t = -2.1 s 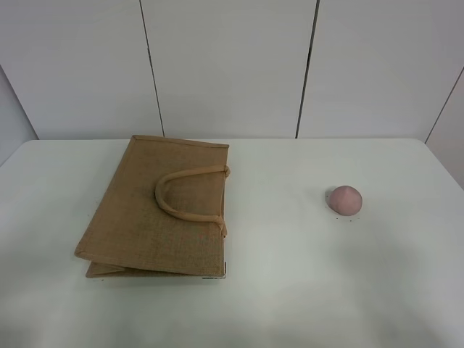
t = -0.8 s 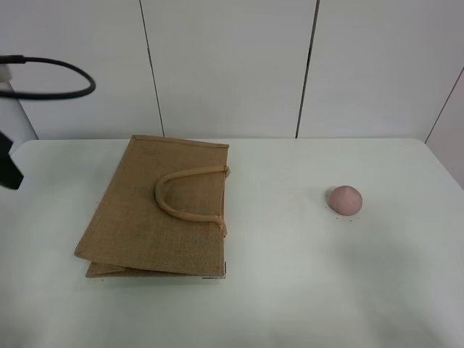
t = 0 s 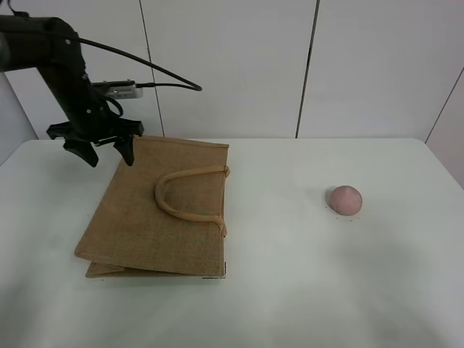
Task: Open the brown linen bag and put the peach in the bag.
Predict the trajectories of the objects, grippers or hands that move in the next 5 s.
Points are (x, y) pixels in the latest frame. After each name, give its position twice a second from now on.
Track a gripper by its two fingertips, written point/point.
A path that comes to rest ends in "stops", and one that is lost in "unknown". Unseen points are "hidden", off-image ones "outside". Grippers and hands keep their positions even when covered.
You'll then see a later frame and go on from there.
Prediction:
brown linen bag: (161, 210) (161, 210) (161, 210) (161, 210) (161, 211) (161, 203) (162, 186) (177, 176) (180, 174) stops
left gripper: (94, 166)/(130, 165) (140, 178)/(174, 177) (145, 193)/(177, 192) (151, 201)/(173, 201) (153, 195)/(162, 195) (141, 142)/(150, 144) (123, 53)/(135, 55) (119, 31)/(131, 32) stops
right gripper: outside outside outside outside outside outside outside outside (384, 202)/(445, 199) (350, 194)/(398, 191) (334, 197)/(376, 192)

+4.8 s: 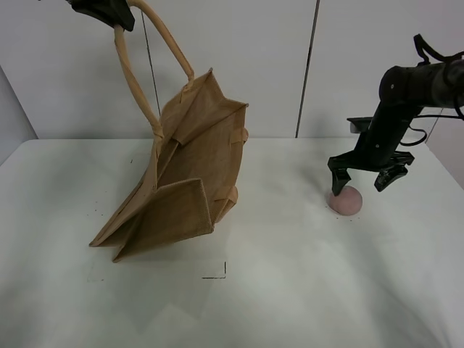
pink peach: (346, 200) (346, 200) (346, 200) (343, 193) (313, 125) (240, 108) (204, 137) (189, 162) (185, 176) (176, 178) (176, 178)
right gripper: (336, 195)/(378, 191) (331, 200)/(372, 196) (326, 206)/(365, 201) (335, 194)/(348, 189) (307, 127)/(316, 120) (233, 109)/(240, 103) (197, 138)/(204, 132) (178, 165)/(191, 157) (174, 170)/(208, 160) (216, 155)/(256, 143) (267, 145)/(309, 136)

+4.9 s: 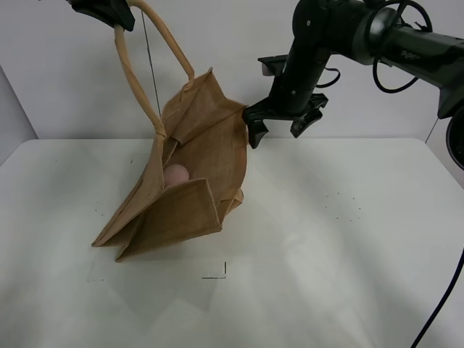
brown linen bag: (183, 175) (184, 175) (185, 175) (185, 175) (185, 175) (185, 175) (185, 175) (192, 187) (195, 201) (196, 205) (196, 205)
left gripper: (118, 29)/(131, 30) (118, 29)/(131, 30) (118, 29)/(131, 30) (118, 29)/(131, 30) (118, 29)/(131, 30) (118, 29)/(131, 30) (118, 29)/(131, 30) (135, 60)/(147, 61) (170, 120)/(180, 121) (179, 167)/(204, 165) (142, 146)/(170, 149)
right gripper: (253, 148)/(295, 137) (328, 138)/(372, 134) (365, 151)/(415, 151) (419, 220)/(453, 220) outside outside outside outside outside outside outside

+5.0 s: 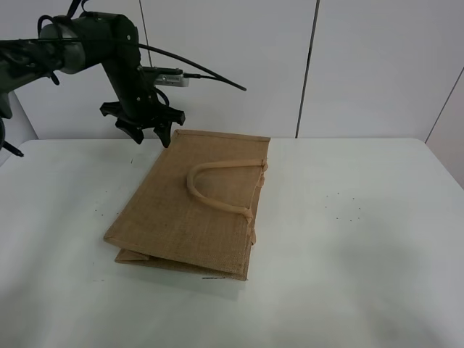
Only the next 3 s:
left gripper: (139, 144)/(167, 147) (85, 143)/(114, 141) outside outside outside outside outside

